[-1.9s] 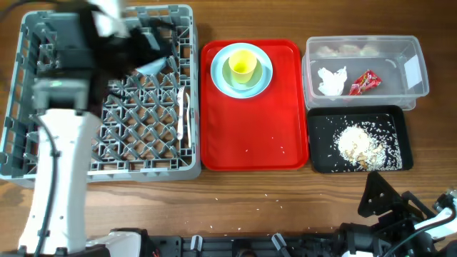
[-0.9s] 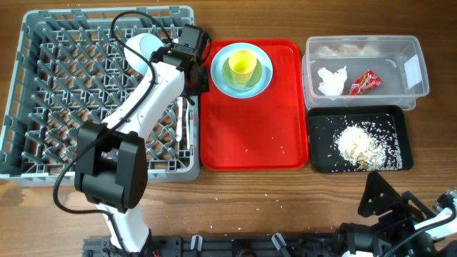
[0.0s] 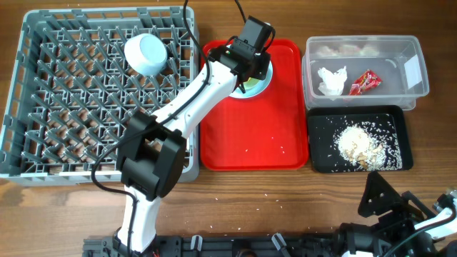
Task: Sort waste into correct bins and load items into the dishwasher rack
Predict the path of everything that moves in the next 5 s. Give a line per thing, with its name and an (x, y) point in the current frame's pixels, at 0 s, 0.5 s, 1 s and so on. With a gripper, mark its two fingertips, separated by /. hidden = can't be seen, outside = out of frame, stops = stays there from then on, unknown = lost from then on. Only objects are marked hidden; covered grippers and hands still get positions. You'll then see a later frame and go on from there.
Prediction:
yellow cup: hidden hidden hidden (177, 88) (166, 94) (160, 106) (155, 115) (151, 123) (148, 127) stops
robot's left gripper: (253, 59)/(257, 60) (248, 61)/(255, 63) (247, 70)/(258, 73) (216, 52)/(216, 52) (160, 88)/(160, 88) (152, 100)/(152, 100) (117, 121)/(142, 100) (149, 113)/(149, 113) (179, 110)/(189, 107) (189, 103)/(199, 101) (195, 101)/(200, 101)

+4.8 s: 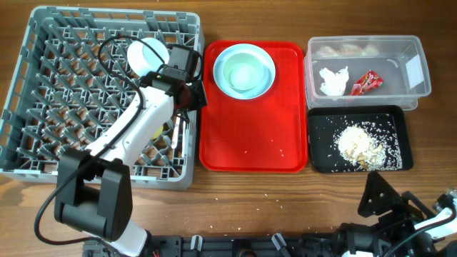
pale green bowl: (243, 71) (243, 71) (243, 71) hidden (189, 81) (168, 86) (158, 89) (158, 91) (154, 91) stops
light blue plate: (244, 71) (245, 71) (245, 71) (244, 78) (242, 83) stops
robot's left gripper: (191, 102)/(197, 100) (189, 91)/(201, 89) (254, 66)/(266, 67) (261, 80)/(261, 80) (187, 51)/(187, 51) (164, 69)/(164, 69) (127, 96)/(138, 71) (178, 69)/(178, 69) (136, 88)/(137, 88) (223, 68)/(236, 66) (264, 95)/(275, 95)

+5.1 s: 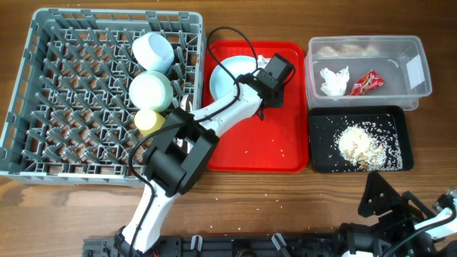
light blue plate: (241, 84) (202, 34) (186, 39) stops
robot's left gripper: (268, 94)/(272, 94) (223, 25)/(223, 25) (178, 19)/(178, 19) (181, 21)/(181, 21) (168, 15)/outside (129, 49)/(152, 24) (129, 49)/(152, 24) (129, 50)/(152, 24) (129, 50)/(152, 25) (129, 50)/(152, 25) (120, 131)/(148, 121)
robot's right gripper: (372, 173)/(404, 192) (372, 173)/(404, 192) (372, 173)/(404, 192) (372, 173)/(404, 192) (372, 173)/(404, 192) (372, 173)/(404, 192) (372, 173)/(405, 192) (379, 111)/(439, 104) (323, 130)/(363, 124) (322, 133)/(362, 129) (323, 133)/(362, 129)

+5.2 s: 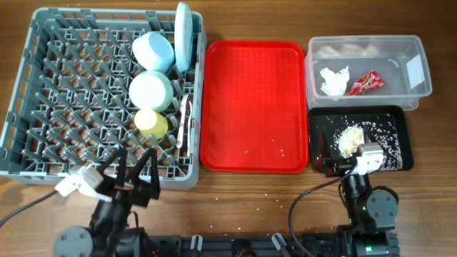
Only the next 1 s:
robot's left gripper: (123, 145)/(151, 146) (117, 137)/(148, 130) (116, 136)/(155, 136)

